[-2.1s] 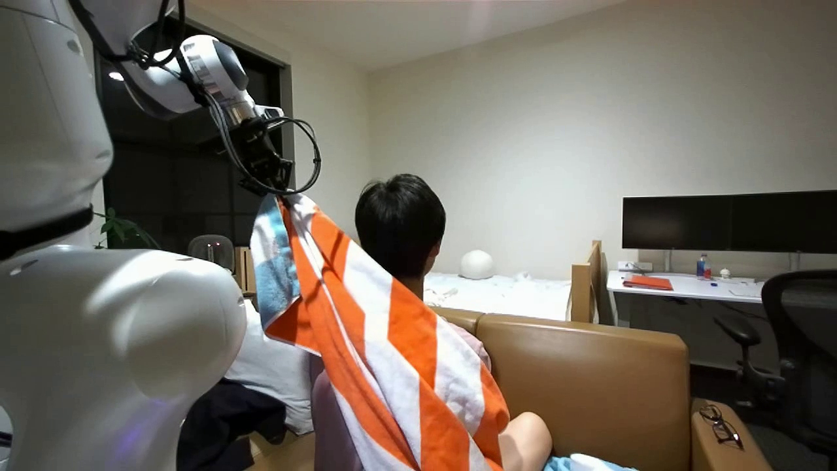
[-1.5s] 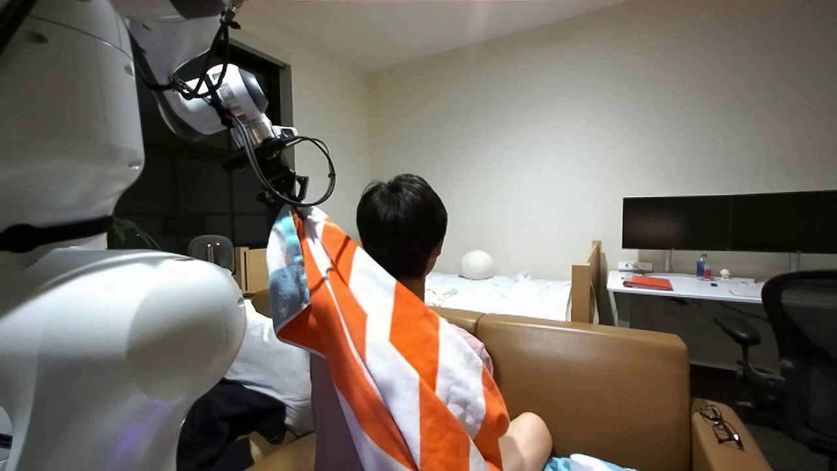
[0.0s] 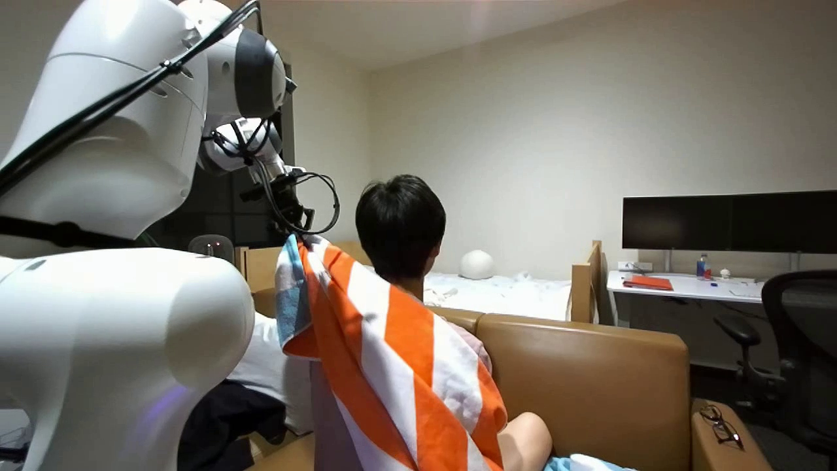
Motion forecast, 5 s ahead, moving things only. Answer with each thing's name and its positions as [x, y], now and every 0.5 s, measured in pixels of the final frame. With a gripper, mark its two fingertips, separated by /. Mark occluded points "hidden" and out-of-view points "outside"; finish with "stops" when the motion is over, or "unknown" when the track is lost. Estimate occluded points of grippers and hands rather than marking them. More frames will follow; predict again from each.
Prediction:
gripper: [308, 248]/[306, 249] [307, 246]/[305, 247] [308, 247]/[306, 248] [311, 250]/[309, 251] [309, 250]/[307, 251] [297, 254]/[295, 255] [296, 255]/[294, 255] [299, 255]/[297, 256] [297, 257]/[296, 257] [291, 260]/[290, 260] [288, 260]/[288, 261]

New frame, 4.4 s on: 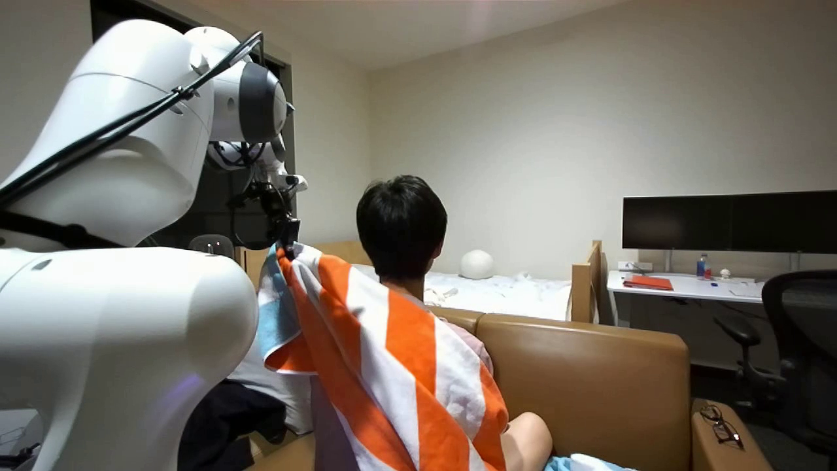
orange and white striped towel: [388, 373] [387, 373] [386, 373] [382, 374] [382, 374] [383, 375] [383, 377] [383, 378] [383, 378] [383, 380] [388, 400]
gripper: [292, 259]/[291, 260] [289, 260]/[288, 261] [286, 261]/[285, 261] [277, 262]/[276, 262] stops

